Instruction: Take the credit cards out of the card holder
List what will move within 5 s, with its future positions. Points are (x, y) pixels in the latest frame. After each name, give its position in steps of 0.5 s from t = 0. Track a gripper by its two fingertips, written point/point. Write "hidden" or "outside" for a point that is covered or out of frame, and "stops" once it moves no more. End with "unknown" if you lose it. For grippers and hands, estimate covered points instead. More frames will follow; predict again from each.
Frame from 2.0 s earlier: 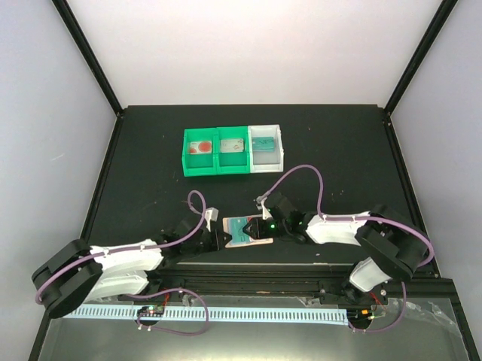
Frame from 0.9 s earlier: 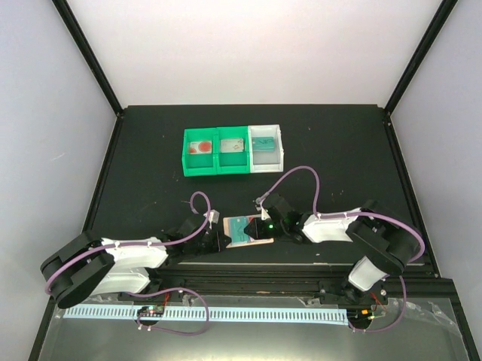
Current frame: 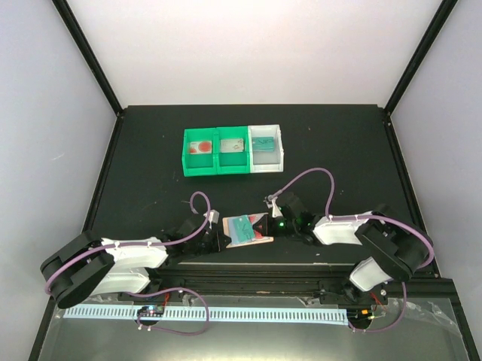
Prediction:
teal VIP card: (244, 229) (241, 229) (240, 229) (240, 229) (242, 229) (246, 228) (247, 228) (250, 226) (248, 227) (254, 235) (258, 235)
robot's left gripper: (230, 240)/(230, 240) (231, 236)/(232, 236) (231, 235)/(231, 235) (231, 236)/(231, 236) (231, 236)/(231, 236) (230, 236)/(230, 236) (229, 237)/(229, 237) (224, 231)/(237, 230) (225, 219)/(237, 222) (231, 234)/(242, 234) (235, 233)/(244, 232)
robot's right gripper: (254, 227)/(254, 227) (253, 227)/(255, 228) (250, 227)/(252, 227) (248, 227)/(251, 228) (248, 228)/(248, 228) (254, 227)/(255, 227) (255, 227)/(256, 227) (262, 223)/(262, 223) (263, 222)/(264, 222) (263, 224)/(268, 224) (259, 232)/(265, 231)

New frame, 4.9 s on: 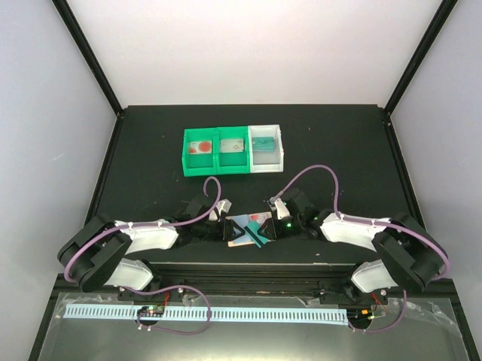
teal VIP card: (258, 235) (258, 235) (257, 235) (256, 236) (255, 237) (257, 237) (255, 232) (251, 220) (237, 210) (239, 214) (241, 217)
robot's left gripper: (235, 233)/(244, 233) (237, 232)/(246, 230) (239, 232)/(247, 229) (241, 233)/(247, 230) (241, 234)/(247, 232) (244, 236)/(247, 235) (247, 235)/(247, 235) (240, 220)/(241, 220) (225, 211)/(225, 211) (227, 215)/(227, 215) (227, 216)/(227, 216)
robot's right gripper: (258, 232)/(265, 232) (259, 227)/(265, 226) (255, 227)/(259, 227) (254, 227)/(259, 227) (268, 236)/(274, 238) (267, 236)/(271, 237) (268, 236)/(272, 237) (275, 205)/(280, 202) (268, 217)/(274, 205) (259, 214)/(263, 202) (256, 215)/(259, 207)

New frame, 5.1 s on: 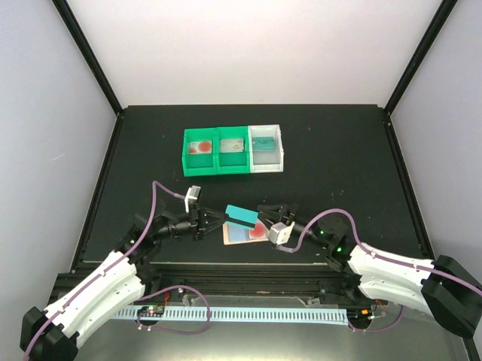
teal VIP card: (241, 217) (241, 211) (238, 185) (227, 192) (229, 209) (228, 206) (228, 204) (228, 203) (244, 181) (265, 151) (263, 141)
robot's left gripper: (228, 217)/(228, 217) (227, 218)/(227, 218) (210, 210)/(215, 203) (203, 200)/(212, 207) (214, 210)/(214, 212) (214, 208)/(214, 208) (215, 207)/(215, 207) (214, 206)/(214, 206) (208, 202)/(214, 209) (199, 202)/(216, 210) (194, 202)/(214, 209)
robot's right gripper: (256, 214)/(258, 208) (255, 214)/(255, 214) (254, 188)/(255, 188) (242, 204)/(242, 204) (244, 224)/(244, 223) (247, 211)/(249, 207) (244, 204)/(245, 204) (242, 205)/(242, 205) (256, 193)/(256, 193) (277, 151)/(277, 151) (270, 141)/(271, 141)

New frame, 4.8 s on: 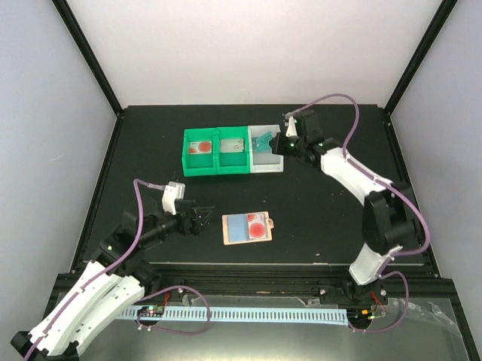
robot's left gripper: (195, 202)/(215, 209) (193, 203)/(213, 210) (194, 203)/(213, 211) (195, 204)/(215, 211) (200, 211)/(220, 214) (207, 215)/(224, 216) (215, 222)/(231, 221) (220, 225)/(235, 223) (223, 229)/(236, 226) (231, 232)/(238, 230) (237, 233)/(243, 230)
robot's right gripper: (271, 143)/(272, 143) (265, 138)/(265, 138) (264, 136)/(266, 137) (268, 134)/(274, 136) (278, 130)/(284, 132) (283, 175)/(289, 177) (269, 207)/(276, 207) (254, 221)/(262, 221) (258, 224)/(265, 223) (256, 225)/(259, 225) (255, 226)/(257, 226)

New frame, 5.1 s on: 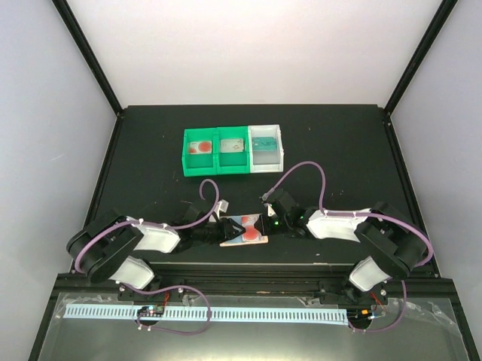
white card with red circles: (250, 229) (250, 229) (252, 229) (252, 229) (248, 231) (238, 226) (231, 217) (231, 214) (234, 213) (236, 217) (242, 238)
robot's left gripper: (239, 232)/(245, 230) (242, 232)/(248, 229) (245, 233)/(246, 232) (245, 233)/(245, 233) (242, 235)/(242, 235) (234, 232)/(235, 232) (225, 222)/(225, 222) (227, 219)/(227, 219) (228, 220)/(228, 220) (228, 220)/(231, 221) (228, 226)/(229, 229)
robot's right gripper: (255, 226)/(257, 226) (256, 226)/(257, 226) (256, 226)/(258, 226) (257, 227)/(259, 226) (257, 227)/(259, 227) (256, 227)/(259, 226) (254, 224)/(260, 224) (241, 223)/(247, 223) (242, 223)/(242, 223) (245, 226)/(245, 226) (255, 247)/(255, 247)

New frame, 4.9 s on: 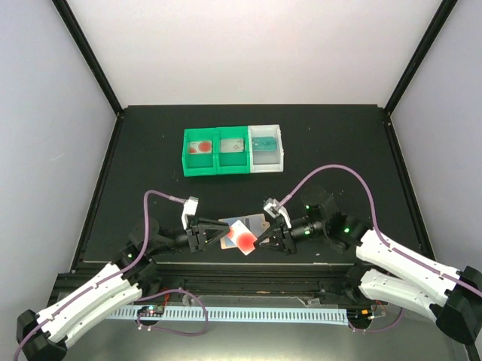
white card with red circles: (242, 238) (242, 241) (240, 235) (235, 219) (210, 193) (196, 163) (198, 144) (197, 145) (200, 146) stops
robot's left gripper: (228, 225)/(229, 229) (228, 231)/(228, 234) (230, 234)/(230, 234) (223, 218)/(224, 218) (200, 194)/(200, 194) (185, 164)/(185, 164) (192, 142)/(192, 142) (191, 143)/(191, 143) (196, 138)/(197, 138) (196, 134)/(199, 133) (191, 131)/(201, 128)
robot's right gripper: (255, 245)/(255, 245) (256, 249)/(256, 249) (255, 249)/(255, 248) (254, 238)/(262, 224) (256, 227)/(269, 215) (258, 226)/(270, 214) (260, 225)/(272, 214) (262, 225)/(275, 215) stops

